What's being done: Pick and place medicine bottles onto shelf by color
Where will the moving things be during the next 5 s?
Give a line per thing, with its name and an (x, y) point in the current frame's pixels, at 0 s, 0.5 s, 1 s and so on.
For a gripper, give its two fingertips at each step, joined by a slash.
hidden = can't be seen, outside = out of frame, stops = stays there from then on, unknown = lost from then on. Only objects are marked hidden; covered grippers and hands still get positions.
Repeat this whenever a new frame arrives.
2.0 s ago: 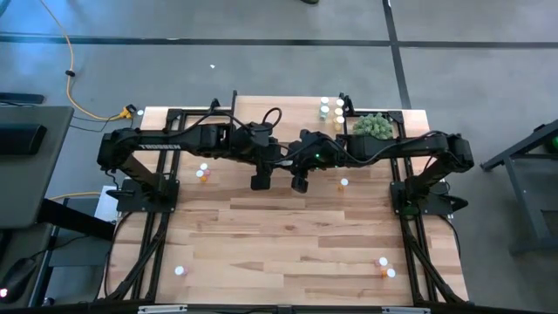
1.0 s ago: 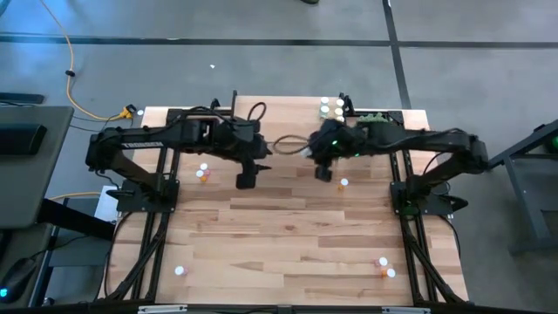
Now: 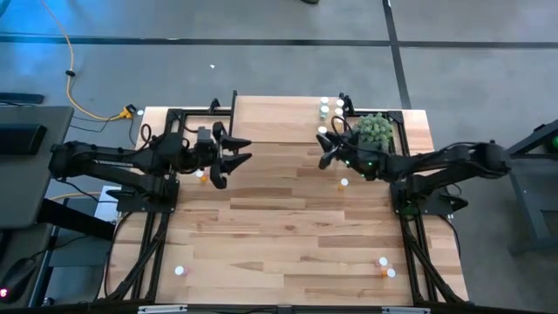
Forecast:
robot's right gripper: (316, 135)/(320, 131) (323, 127)/(328, 125) (321, 124)/(326, 122) (322, 124)/(328, 122) (319, 129)/(325, 127) (321, 127)/(327, 126) (318, 127)/(324, 126) (318, 127)/(323, 127) (317, 129)/(324, 127) stops

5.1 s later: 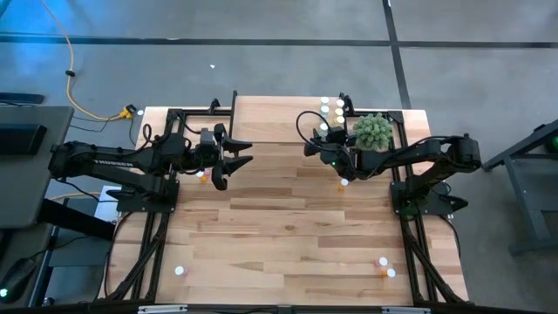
robot's left gripper: (252, 146)/(253, 157) (252, 146)/(253, 157) (252, 146)/(253, 157) (253, 147)/(253, 158) (253, 151)/(253, 162) (246, 154)/(245, 165) (232, 167)/(232, 167) (225, 171)/(225, 171) (222, 167)/(222, 167) stops
robot's right gripper: (313, 129)/(325, 127) (312, 130)/(324, 127) (313, 127)/(326, 123) (313, 120)/(325, 117) (303, 125)/(312, 116) (313, 159)/(312, 147) (314, 160)/(313, 147) (314, 160)/(312, 148) (341, 178)/(352, 172) (340, 183)/(352, 180) (337, 187)/(347, 184)

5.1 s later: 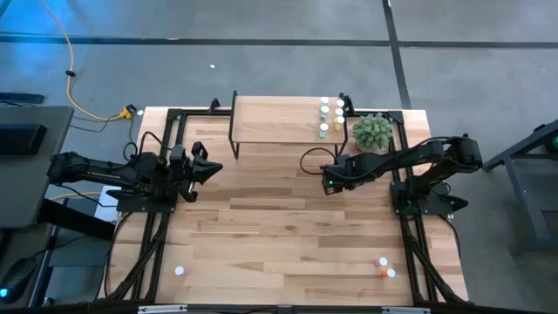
orange medicine bottle: hidden hidden (302, 172) hidden hidden hidden hidden (309, 104) stops
robot's right gripper: (337, 185)/(346, 182) (338, 185)/(345, 183) (322, 182)/(327, 179) (297, 142)/(302, 138) (297, 107)/(303, 104) (306, 104)/(311, 102) (306, 105)/(312, 103) (305, 106)/(311, 104) (302, 106)/(312, 102) (299, 94)/(310, 89) (288, 132)/(293, 122)

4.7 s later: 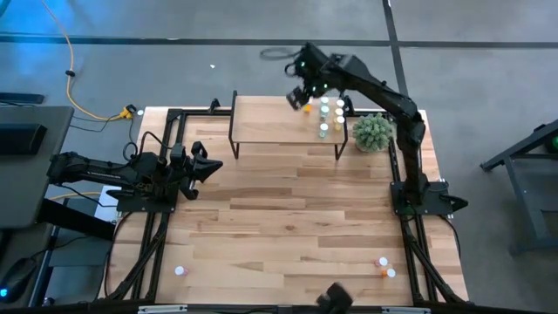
robot's left gripper: (222, 164)/(222, 164) (222, 164)/(222, 164) (222, 164)/(222, 164) (223, 165)/(223, 165) (223, 164)/(223, 164) (207, 154)/(213, 162) (183, 164)/(195, 173) (191, 165)/(202, 173) (193, 171)/(205, 180) stops
robot's right gripper: (296, 99)/(306, 92) (291, 151)/(295, 141) (305, 176)/(306, 164) (305, 176)/(306, 164) (305, 176)/(306, 164) (305, 176)/(306, 164) (306, 178)/(307, 166) (311, 187)/(311, 186) stops

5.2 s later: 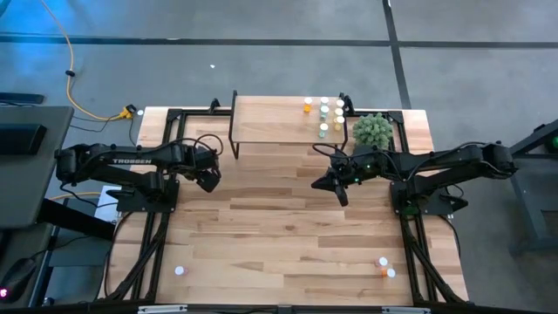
orange medicine bottle: hidden hidden hidden (219, 174) hidden hidden hidden hidden hidden (273, 126) (273, 126)
robot's left gripper: (197, 172)/(205, 178) (199, 171)/(205, 176) (200, 174)/(204, 177) (208, 177)/(212, 181) (248, 138)/(251, 144) (274, 128)/(276, 134) (272, 119)/(273, 126) (274, 121)/(275, 129) (275, 118)/(277, 130) (275, 114)/(278, 130) (272, 128)/(272, 129)

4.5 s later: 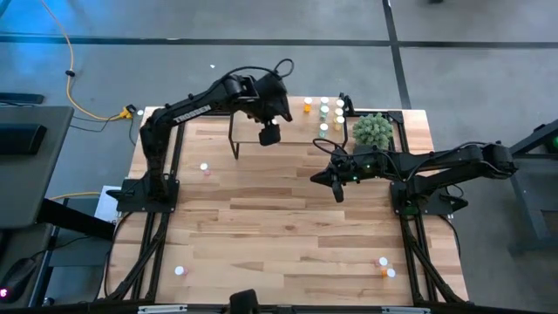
orange medicine bottle: (273, 126) (273, 126) (273, 126) (273, 126) (273, 126) (273, 126) (273, 126) (273, 126) (275, 125) (285, 121) (297, 116)
robot's left gripper: (275, 114)/(278, 130) (272, 128)/(272, 129) (227, 142)/(227, 142) (220, 141)/(220, 141) (221, 145)/(221, 145) (221, 145)/(221, 145) (221, 145)/(221, 145) (221, 145)/(221, 145) (221, 145)/(221, 145) (223, 147)/(223, 147) (227, 149)/(227, 149)
robot's right gripper: (310, 179)/(310, 179) (309, 178)/(309, 178) (288, 152)/(291, 146) (268, 138)/(278, 128) (267, 131)/(278, 122) (266, 128)/(276, 119) (267, 126)/(275, 118) (269, 124)/(274, 119) (269, 124)/(273, 120) (298, 123)/(303, 119) (306, 105)/(312, 103)

